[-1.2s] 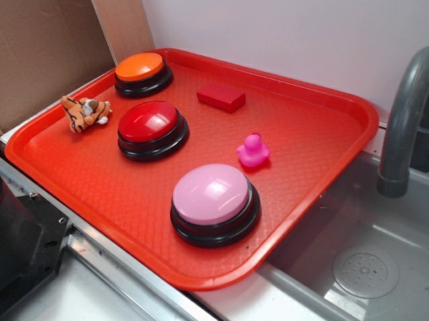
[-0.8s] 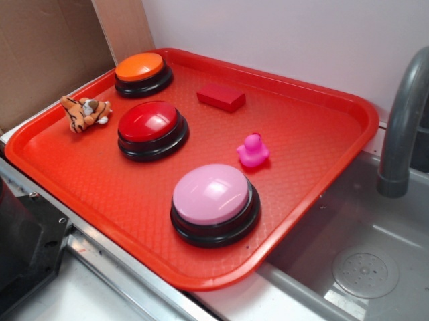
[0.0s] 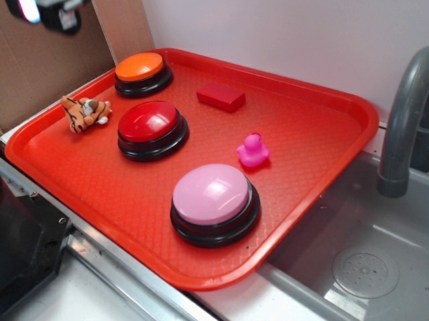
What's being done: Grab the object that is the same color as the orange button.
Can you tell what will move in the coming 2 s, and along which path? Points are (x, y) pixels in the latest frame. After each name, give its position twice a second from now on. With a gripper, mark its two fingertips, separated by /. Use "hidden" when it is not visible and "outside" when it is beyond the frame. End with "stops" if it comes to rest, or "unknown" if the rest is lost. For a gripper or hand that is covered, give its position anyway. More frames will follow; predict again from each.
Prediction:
orange plush tiger: (85, 114) (85, 114) (85, 114) (79, 121) (80, 86)
robot's right gripper: (36, 27)/(67, 38) (57, 73)/(78, 91) (81, 105)/(99, 125) (80, 123)/(95, 140) (83, 92)/(102, 105)

